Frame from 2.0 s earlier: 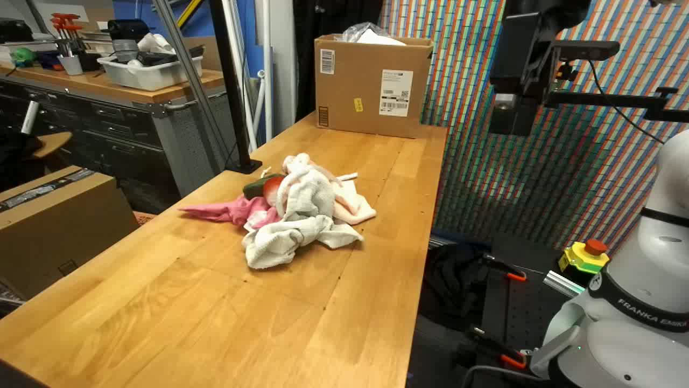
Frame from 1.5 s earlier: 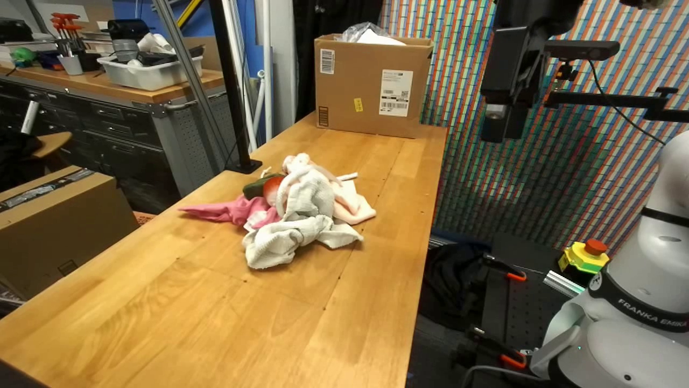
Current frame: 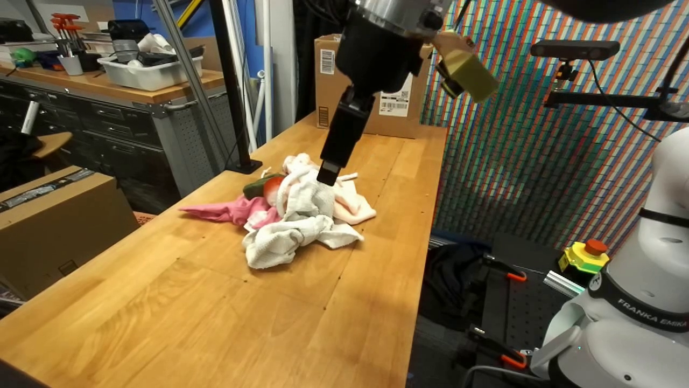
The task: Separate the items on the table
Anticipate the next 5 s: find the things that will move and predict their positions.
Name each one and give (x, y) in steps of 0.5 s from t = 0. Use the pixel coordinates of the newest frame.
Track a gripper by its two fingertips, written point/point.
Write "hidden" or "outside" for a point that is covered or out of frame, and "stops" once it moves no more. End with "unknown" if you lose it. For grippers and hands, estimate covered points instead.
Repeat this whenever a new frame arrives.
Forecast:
gripper: (339, 145)/(326, 179) (310, 135)/(295, 169) (307, 140)/(292, 170) (307, 154)/(304, 187) (295, 152)/(301, 187) (281, 151)/(290, 188) (277, 151)/(287, 187) (277, 147)/(285, 182) (280, 144)/(288, 179) (282, 145)/(289, 180) (283, 157)/(286, 173)

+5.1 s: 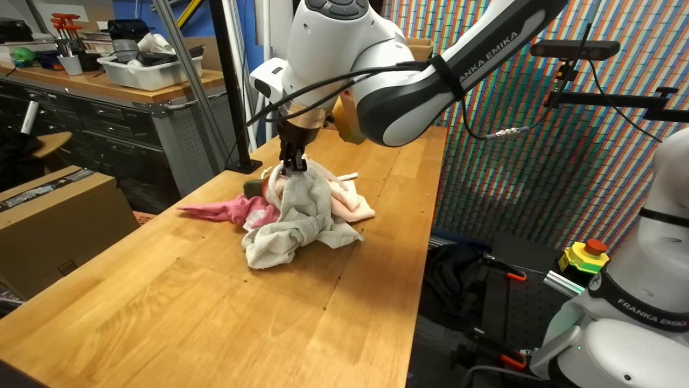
white rope: (300, 178) (299, 175) (293, 167) (258, 124) (224, 81) (270, 33) (301, 28) (342, 33) (365, 42) (380, 45) (381, 79)
gripper: (283, 159)/(286, 172) (283, 163)/(284, 167) (273, 143)/(273, 147) (246, 64)/(244, 69) outside outside outside outside outside outside outside

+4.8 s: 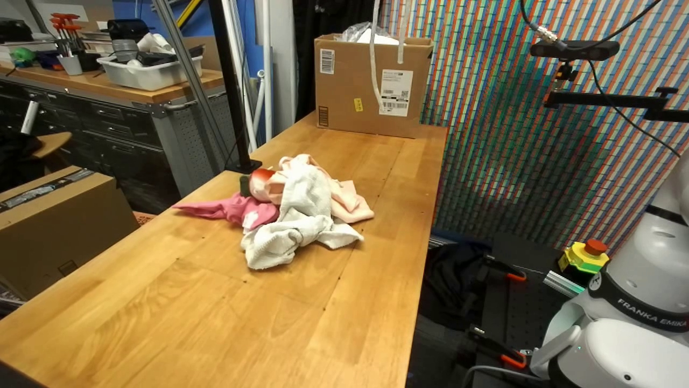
white rope: (386, 43) (373, 132) (373, 142) (374, 143) (374, 143) (374, 143) (374, 143) (374, 143) hidden hidden hidden
gripper: outside outside outside (369, 17)/(337, 28) (351, 77)/(325, 95) (346, 135)/(331, 162) (336, 173)/(329, 206) (310, 190)/(297, 225) (314, 207)/(301, 245) (314, 204)/(301, 242) (316, 201)/(303, 239)

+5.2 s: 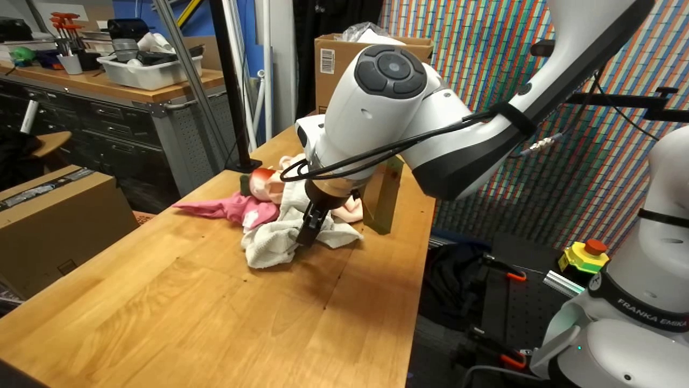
off-white towel: (298, 220) (298, 220) (297, 221) (300, 222) (306, 223) (312, 225) (320, 241) (326, 273) (327, 328) (301, 355) (293, 360)
gripper: (317, 201)/(303, 238) (314, 197)/(299, 232) (315, 199)/(300, 231) (314, 214)/(308, 226) (320, 225)/(318, 228) (326, 208)/(323, 211) (331, 197)/(329, 199) (337, 228)/(334, 231) (344, 291)/(340, 294) (322, 327)/(315, 331) (315, 339)/(307, 343)

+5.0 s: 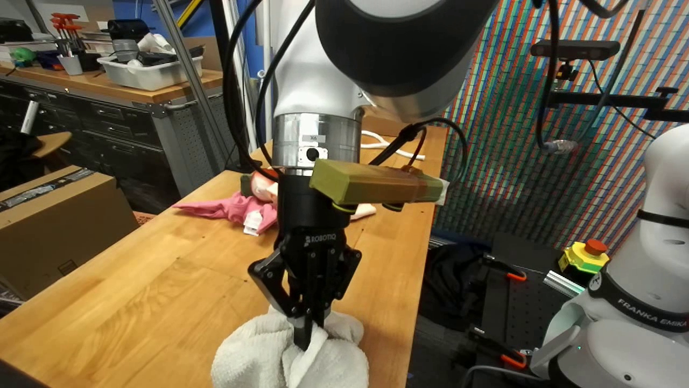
gripper: (315, 339)/(307, 343) (328, 324)/(283, 345) (321, 264)/(272, 296) (302, 210)/(263, 244) (274, 173)/(241, 205) (258, 162)/(230, 192) (260, 162)/(237, 190) (265, 159)/(245, 186) (271, 165)/(251, 192) (274, 169)/(259, 190) (267, 175)/(261, 183)

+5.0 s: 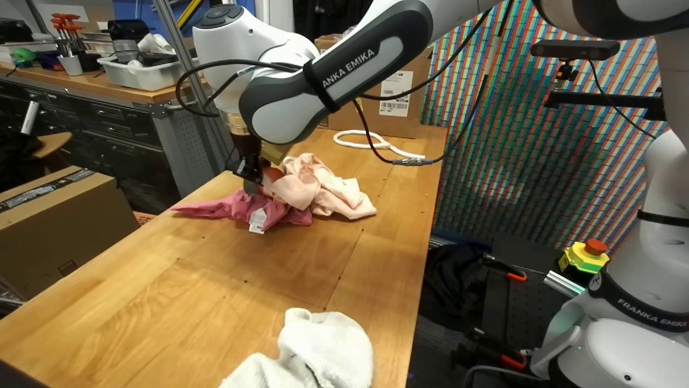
red plush radish with green leaves: (266, 183) (258, 180) (238, 176) (210, 192) (174, 225) (138, 258) (131, 272) (159, 273) (182, 274) (187, 275) (187, 275)
gripper: (267, 175)/(261, 183) (255, 172)/(251, 177) (228, 167)/(224, 172) (193, 183)/(189, 189) (149, 213)/(142, 221) (109, 244)/(100, 253) (98, 254)/(87, 261) (123, 245)/(82, 268) (132, 218)/(60, 254) (164, 158)/(104, 181) (238, 125)/(196, 144)

